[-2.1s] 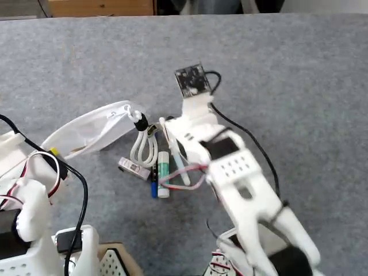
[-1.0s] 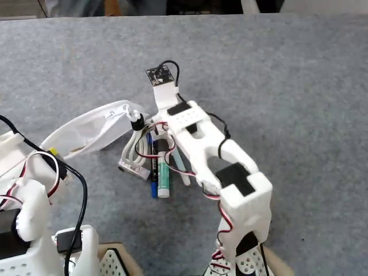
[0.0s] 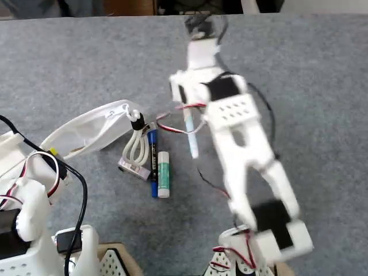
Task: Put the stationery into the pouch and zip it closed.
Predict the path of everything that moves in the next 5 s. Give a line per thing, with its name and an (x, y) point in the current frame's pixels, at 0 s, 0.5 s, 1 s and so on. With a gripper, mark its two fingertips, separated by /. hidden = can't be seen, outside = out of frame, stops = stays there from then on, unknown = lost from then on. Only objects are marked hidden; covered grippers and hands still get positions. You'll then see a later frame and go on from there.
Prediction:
translucent white zipper pouch: (95, 129) (95, 129) (95, 129) (102, 135) (107, 140) (108, 143) (109, 144) (109, 144) (103, 142) (91, 138) (83, 136)
pastel pink and blue pen: (188, 120) (144, 113) (99, 107) (73, 106) (67, 108) (75, 106) (89, 110) (102, 124) (103, 144) (96, 141) (90, 139)
coiled white cable zipper pull: (137, 140) hidden hidden hidden hidden hidden hidden hidden hidden (148, 150) (139, 142)
left gripper: (57, 163)/(62, 159) (57, 163)/(62, 159) (57, 163)/(62, 159) (65, 165)/(69, 161) (70, 168)/(75, 163) (71, 169)/(76, 164) (71, 169)/(76, 164) (71, 169)/(75, 164) (66, 169)/(70, 164) (56, 168)/(61, 164) (50, 169)/(55, 165)
right gripper: (178, 92)/(186, 90) (123, 92)/(133, 83) (69, 92)/(81, 76) (37, 93)/(49, 73) (30, 95)/(42, 74) (45, 93)/(56, 75) (65, 98)/(76, 81) (81, 109)/(93, 90) (120, 115)/(140, 97) (161, 130)/(182, 122) (147, 150)/(164, 140)

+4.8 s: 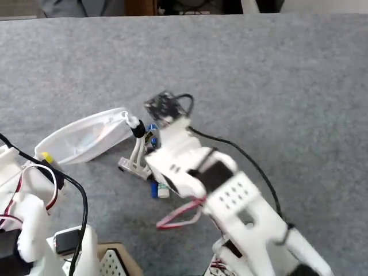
translucent white zipper pouch: (85, 137) (80, 136) (76, 135) (75, 135) (75, 135) (75, 135) (76, 135) (80, 137) (84, 139) stops
pastel pink and blue pen: (92, 140) (88, 139) (83, 138) (82, 137) (82, 137) (82, 137) (83, 138) (87, 140) (91, 142) stops
blue and black marker: (154, 162) (154, 162) (154, 162) (158, 158) (159, 152) (155, 133) (141, 103) (109, 113) (77, 123) (71, 130) (98, 146)
green and white glue stick: (163, 174) (163, 174) (163, 174) (172, 173) (188, 171) stops
coiled white cable zipper pull: (141, 147) (136, 136) (132, 125) (132, 123) (133, 124) (134, 124) (135, 125) hidden hidden hidden hidden
left gripper: (52, 169)/(56, 164) (48, 170)/(53, 165) (45, 170)/(50, 165) (44, 170)/(49, 166) (44, 170)/(49, 166) (44, 170)/(49, 166) (45, 170)/(50, 166) (49, 171)/(54, 166) (53, 172)/(58, 167) stops
right gripper: (148, 153)/(164, 143) (147, 145)/(163, 137) (146, 136)/(161, 131) (149, 133)/(159, 129) (149, 128)/(157, 126) (141, 103)/(150, 99) (120, 66)/(132, 58) (84, 94)/(94, 81) (47, 121)/(56, 103) (34, 130)/(42, 111) (50, 117)/(59, 96)

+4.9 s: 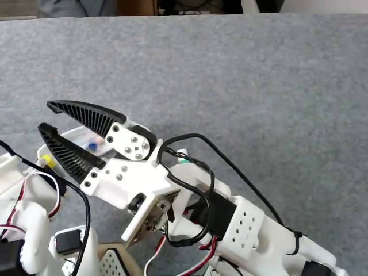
translucent white zipper pouch: (86, 140) (86, 140) (86, 140) (86, 140) (86, 140) (84, 139) (87, 140) (90, 140) (112, 141) (117, 139) (118, 137)
coiled white cable zipper pull: hidden hidden hidden (142, 148) (138, 148) (131, 145) (140, 139) (148, 132) (151, 131) (138, 133) (128, 142)
right gripper: (40, 125)/(48, 103) (91, 87)/(102, 69) (130, 126)/(142, 112) (147, 146)/(160, 135) (127, 142)/(140, 131) (123, 136)/(133, 128) (129, 133)/(138, 121) (136, 131)/(142, 114) (124, 132)/(128, 110) (113, 137)/(115, 113) (103, 147)/(103, 121)

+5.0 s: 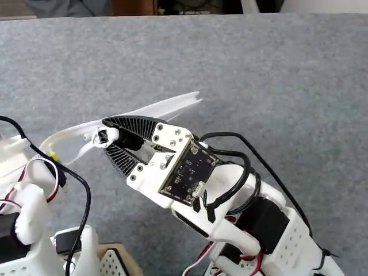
translucent white zipper pouch: (118, 137) (111, 138) (105, 138) (101, 138) (101, 137) (101, 137) (101, 137) (101, 137) (101, 136) (97, 134) (97, 133)
green and white glue stick: hidden hidden hidden hidden hidden (186, 171) (186, 171) (187, 171) (187, 167) (180, 142) (162, 120)
coiled white cable zipper pull: (128, 142) (134, 144) (141, 146) (144, 147) (140, 148) (137, 148) (137, 148) (137, 148) (137, 147) (135, 143) (134, 142)
left gripper: (56, 166)/(60, 162) (52, 166)/(57, 161) (49, 166)/(53, 161) (46, 166)/(51, 161) stops
right gripper: (103, 147)/(103, 121) (123, 157)/(129, 134) (143, 167)/(155, 148) (159, 172)/(175, 157) (169, 171)/(185, 158) (176, 170)/(193, 160) (172, 167)/(191, 160) (174, 167)/(191, 161) (176, 161)/(189, 156) (169, 136)/(182, 130) (148, 116)/(163, 105)

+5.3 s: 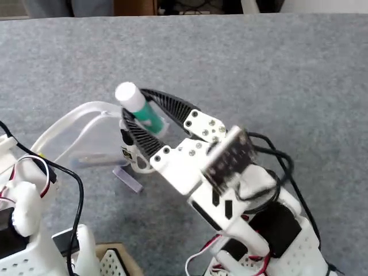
translucent white zipper pouch: (99, 135) (104, 138) (106, 144) (110, 153) (110, 153) (110, 152) (111, 155) (109, 152) (102, 148) (95, 140) (93, 147)
pastel pink and blue pen: (106, 158) hidden hidden (106, 155) (106, 155) (106, 155) (106, 155) (106, 155) (103, 156) (99, 157) (95, 158)
green and white glue stick: (141, 109) (73, 121) (71, 117) (107, 94) (112, 116) (114, 125) (121, 149) (119, 148) (116, 146) (111, 142) (110, 146)
coiled white cable zipper pull: (135, 146) (137, 151) hidden hidden hidden hidden hidden (161, 162) (159, 164) hidden (137, 161)
left gripper: (46, 166)/(51, 162) (52, 166)/(57, 162) (59, 171)/(63, 167) (63, 178)/(68, 173) (63, 178)/(68, 173) (64, 178)/(69, 173) (63, 178)/(68, 173) (62, 178)/(67, 173) (60, 177)/(65, 173) (58, 177)/(63, 172) (53, 177)/(59, 172)
right gripper: (123, 109)/(140, 90) (55, 130)/(70, 101) (52, 126)/(71, 98) (92, 93)/(114, 80) (98, 116)/(118, 103) (99, 126)/(116, 111) (117, 132)/(133, 113) (140, 156)/(155, 137) (138, 177)/(152, 163) (118, 166)/(134, 155) (126, 172)/(138, 160)

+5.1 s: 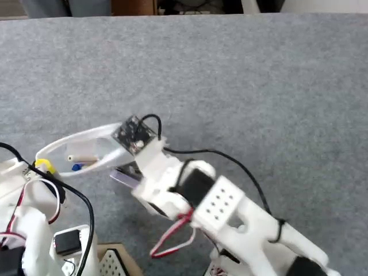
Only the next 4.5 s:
translucent white zipper pouch: (92, 150) (94, 141) (94, 129) (93, 125) (91, 123) (89, 120) (87, 118) (89, 121) (99, 126) (107, 130)
pastel pink and blue pen: (95, 158) (95, 157) (94, 155) (92, 152) (91, 151) (91, 150) (90, 149) (90, 150) (98, 151) (104, 151)
blue and black marker: (98, 164) (97, 161) (94, 158) (93, 156) (93, 156) (92, 156) (91, 155) (92, 155) (99, 156) (104, 156)
green and white glue stick: (110, 147) (113, 150) (114, 150) (113, 148) (111, 146) (108, 144) (106, 143) (108, 144) (114, 147) (118, 149)
lilac rectangular eraser: (127, 180) (127, 180) (127, 180) (127, 180) (127, 180) (126, 180) (124, 179) (128, 172) (139, 129) (121, 94)
coiled white cable zipper pull: (137, 161) (141, 151) (141, 136) (138, 130) (136, 126) (133, 122) (130, 117) (134, 122) (151, 127) hidden
left gripper: (52, 177)/(57, 172) (48, 168)/(53, 164) (43, 155)/(47, 151) (40, 151)/(45, 147) (39, 151)/(44, 146) (38, 151)/(42, 146) (37, 151)/(42, 147) (39, 151)/(44, 146) (54, 150)/(59, 145) (64, 150)/(69, 145)
right gripper: (128, 174)/(139, 162) (146, 185)/(158, 170) (159, 194)/(171, 178) (130, 188)/(142, 172) (124, 187)/(135, 172) (119, 185)/(129, 172) (117, 183)/(125, 172) (115, 176)/(126, 164) (126, 133)/(142, 119) (111, 99)/(127, 86)

